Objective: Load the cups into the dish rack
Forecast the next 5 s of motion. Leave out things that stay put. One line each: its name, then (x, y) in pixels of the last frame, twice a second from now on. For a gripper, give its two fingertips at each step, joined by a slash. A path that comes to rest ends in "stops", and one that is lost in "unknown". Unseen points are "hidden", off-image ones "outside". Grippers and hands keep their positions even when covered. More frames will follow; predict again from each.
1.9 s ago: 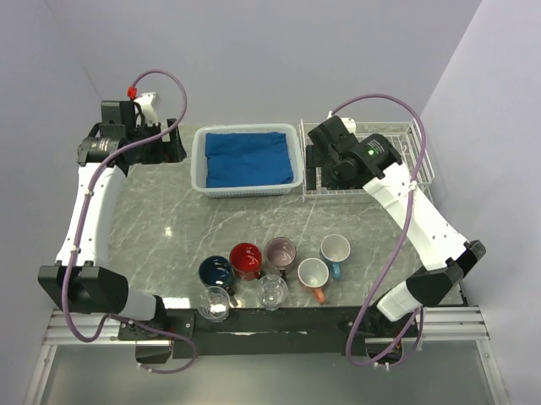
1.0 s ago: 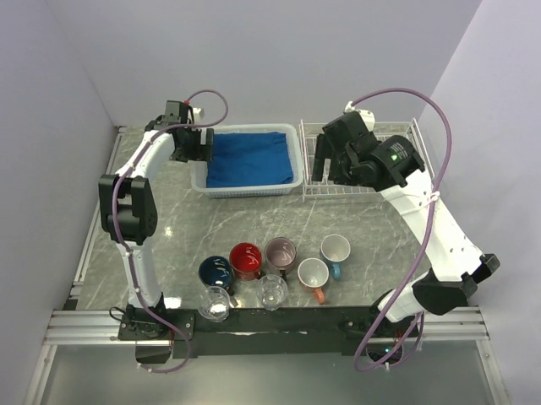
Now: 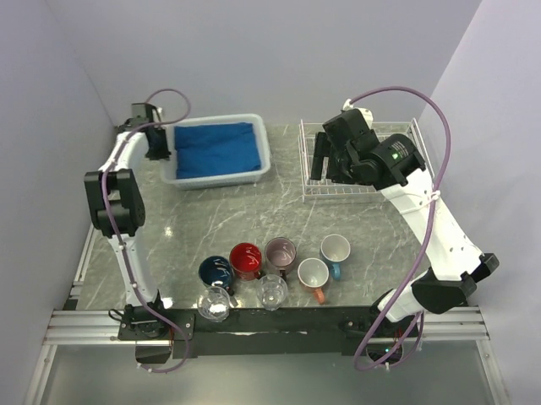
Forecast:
white basket with blue cloth: (216, 151) (161, 147) (161, 147) (158, 145) (155, 142) stops
robot's left gripper: (162, 159)/(166, 159) (96, 162)/(122, 161) (113, 144)/(141, 145) (147, 188)/(174, 190) (133, 181)/(159, 179) (134, 170)/(161, 168) (244, 127)/(267, 136) (289, 160)/(310, 168) (293, 158)/(314, 165) (302, 165)/(323, 174) (299, 172)/(316, 180)
robot's right gripper: (318, 173)/(350, 176) (317, 176)/(349, 179) (314, 180)/(347, 183) (314, 182)/(347, 184) (322, 185)/(356, 189) (328, 183)/(361, 188) (350, 164)/(380, 175) (354, 183)/(384, 194) (352, 187)/(382, 197) (355, 186)/(385, 198) (359, 183)/(390, 196)

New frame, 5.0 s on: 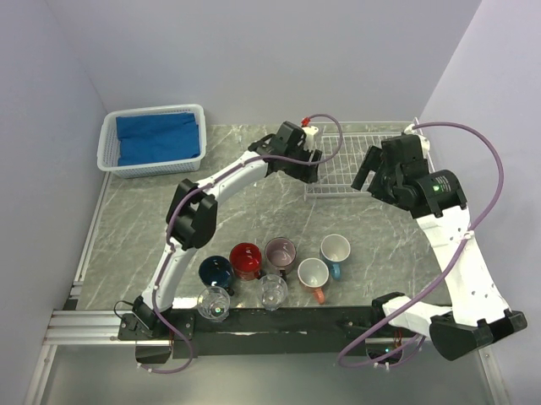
white wire dish rack: (368, 159) (340, 163) (303, 172) (290, 177) (284, 178) (281, 182) (278, 186) (276, 189) stops
robot's left gripper: (299, 172)/(315, 179) (270, 168)/(282, 172) (225, 177)/(237, 180) (206, 191)/(218, 194) (196, 217)/(208, 220) (202, 161)/(227, 165) (223, 177)/(225, 177) (212, 190)/(213, 190) (207, 199)/(228, 204) (207, 204)/(227, 208) (208, 188)/(230, 193)
robot's right gripper: (359, 183)/(390, 196) (380, 181)/(411, 194) (367, 176)/(394, 185) (349, 177)/(362, 182) (340, 174)/(351, 178) (338, 183)/(349, 187) (337, 182)/(349, 186) (340, 179)/(343, 180) (334, 173)/(336, 173) (327, 164)/(330, 165) (315, 155)/(338, 163)

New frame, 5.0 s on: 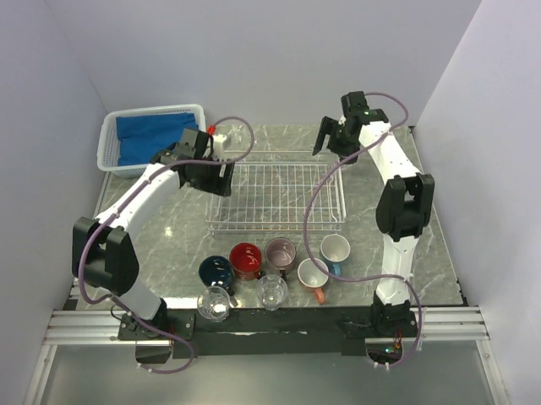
light blue mug: (335, 252) (335, 252) (335, 252) (335, 252) (335, 252) (333, 252) (334, 252) (340, 232) (320, 181) (288, 153) (269, 143)
robot's left gripper: (208, 187)/(230, 193) (179, 158)/(209, 164) (179, 164)/(208, 175) (181, 172)/(209, 184) (179, 184)/(207, 196) (179, 185)/(207, 196) (178, 185)/(207, 196) (179, 183)/(208, 194) (201, 133)/(227, 142) (240, 153)/(239, 140) (243, 151)/(240, 138)
robot's right gripper: (315, 154)/(338, 163) (316, 154)/(347, 158) (329, 233)/(347, 233) (325, 254)/(341, 253) (313, 247)/(327, 246) (320, 259)/(331, 258) (319, 255)/(322, 255) (326, 234)/(329, 234) (309, 173)/(312, 173) (278, 141)/(279, 142) (267, 130)/(267, 132)

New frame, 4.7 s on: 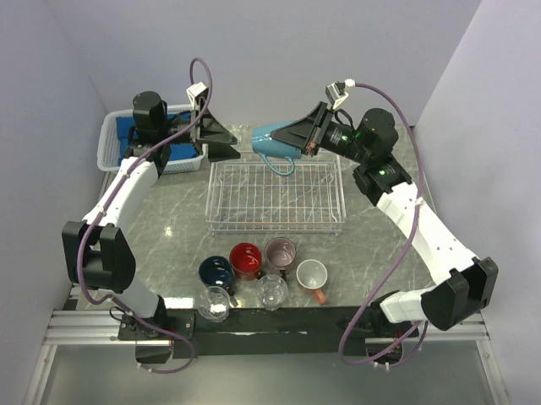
light blue mug: (277, 143) (264, 142) (253, 140) (246, 139) (242, 137) (239, 132) (274, 157) (289, 168) (294, 173) (298, 178) (305, 180)
robot's left gripper: (240, 155)/(237, 141) (248, 153)/(245, 140) (253, 153)/(251, 139) (251, 148)/(249, 138) (243, 149)/(241, 138) (238, 138)/(247, 134) (259, 156)/(277, 165) (277, 162)/(292, 178) (284, 164)/(294, 183) (290, 170)/(299, 191) (291, 167)/(302, 189)
robot's right gripper: (272, 132)/(272, 133) (262, 129)/(262, 131) (247, 129)/(247, 131) (242, 127)/(241, 128) (248, 133)/(247, 139) (303, 138)/(305, 149) (328, 171)/(339, 178) (344, 191)/(358, 197) (346, 198)/(359, 205) stops

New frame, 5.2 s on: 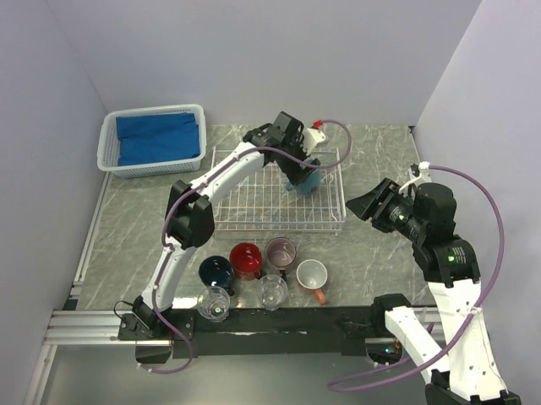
salmon orange mug: (312, 278) (312, 278) (312, 278) (312, 278) (312, 278) (314, 276) (318, 261) (299, 199) (280, 143) (269, 137) (261, 137)
robot's left gripper: (290, 160)/(304, 181) (298, 154)/(314, 173) (299, 151)/(315, 166) (201, 137)/(224, 151) (210, 162)/(231, 172) (215, 157)/(235, 166) (234, 152)/(252, 162) (241, 128)/(250, 128) (252, 137)/(251, 128) (261, 140)/(258, 132) (263, 140)/(262, 133)
robot's right gripper: (348, 202)/(360, 209) (349, 203)/(361, 210) (348, 208)/(361, 215) (317, 267)/(330, 266) (324, 277)/(335, 276) (324, 279)/(325, 278) (328, 260)/(330, 260) (330, 199)/(331, 199) (285, 147)/(286, 148) (269, 146)/(270, 147) (263, 143)/(263, 144)

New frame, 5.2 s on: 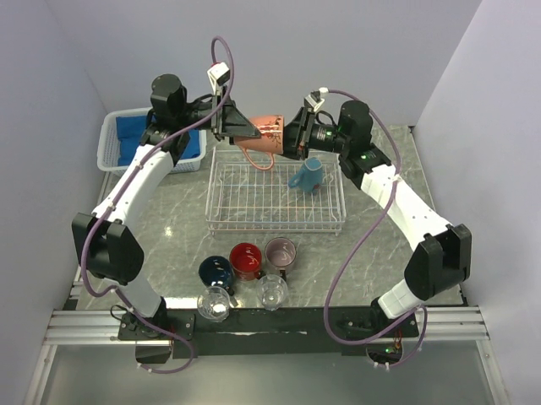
salmon orange mug: (260, 137) (242, 145) (256, 174) (266, 183) (280, 180) (283, 174) (281, 169) stops
robot's left gripper: (262, 140)/(260, 133) (233, 135)/(238, 130) (249, 171)/(266, 181) (256, 174)/(271, 188) (275, 170)/(290, 184) (276, 165)/(294, 183) (260, 149)/(280, 166) (224, 149)/(247, 163) (223, 165)/(245, 176) (223, 164)/(245, 175) (223, 161)/(245, 171)
robot's right gripper: (263, 143)/(264, 147) (312, 144)/(316, 156) (325, 165)/(329, 174) (329, 175)/(331, 181) (328, 181)/(330, 188) (331, 182)/(333, 189) (323, 200)/(330, 206) (301, 252)/(313, 252) (297, 255)/(307, 254) (290, 250)/(302, 248) (291, 253)/(296, 252)

